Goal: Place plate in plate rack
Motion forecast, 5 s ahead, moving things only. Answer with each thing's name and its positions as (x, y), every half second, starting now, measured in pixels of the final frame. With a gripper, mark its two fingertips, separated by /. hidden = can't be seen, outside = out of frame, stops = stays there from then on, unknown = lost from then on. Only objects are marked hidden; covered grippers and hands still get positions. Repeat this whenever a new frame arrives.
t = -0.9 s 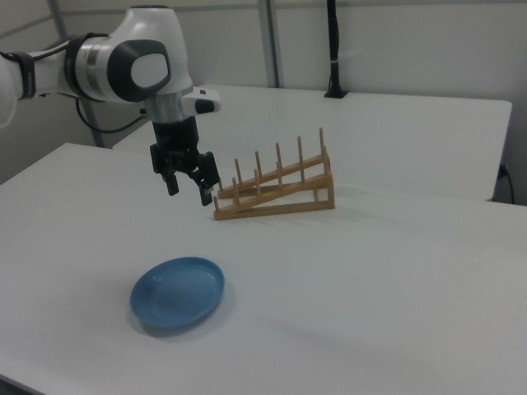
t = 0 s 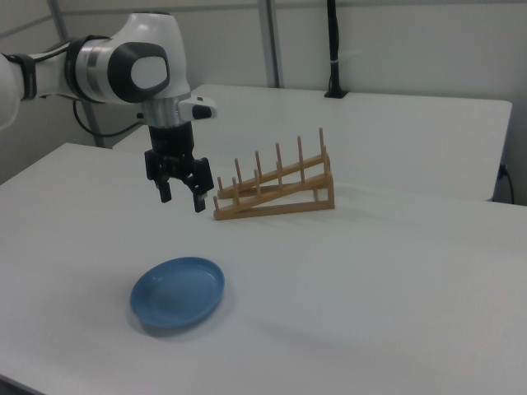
blue plate: (177, 293) (177, 293) (176, 292) (175, 290) (173, 288) (180, 253) (188, 209) (200, 166) (238, 135) (262, 118) (263, 123)
gripper: (201, 211)/(170, 203) (211, 238)/(173, 232) (232, 273)/(203, 269) (226, 283)/(212, 282) (222, 285)/(214, 285) (221, 283)/(217, 283) (225, 224)/(222, 224) (234, 157)/(232, 157) (264, 124)/(262, 124) (273, 117)/(272, 116) (272, 133)/(271, 133)

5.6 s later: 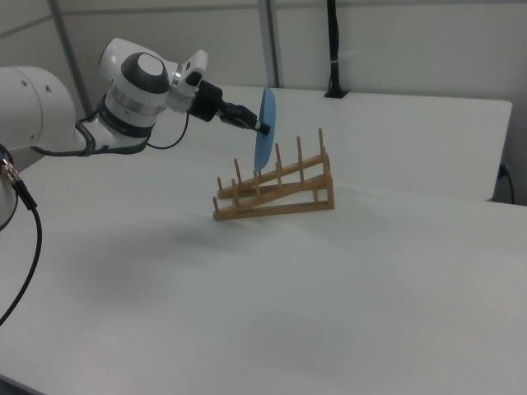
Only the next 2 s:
blue plate: (265, 129) (269, 138) (271, 145) (270, 150) (269, 155)
gripper: (269, 131)/(268, 131) (273, 135)/(272, 135) (274, 150)/(273, 150) (273, 155)/(268, 155) (254, 150)/(242, 140)

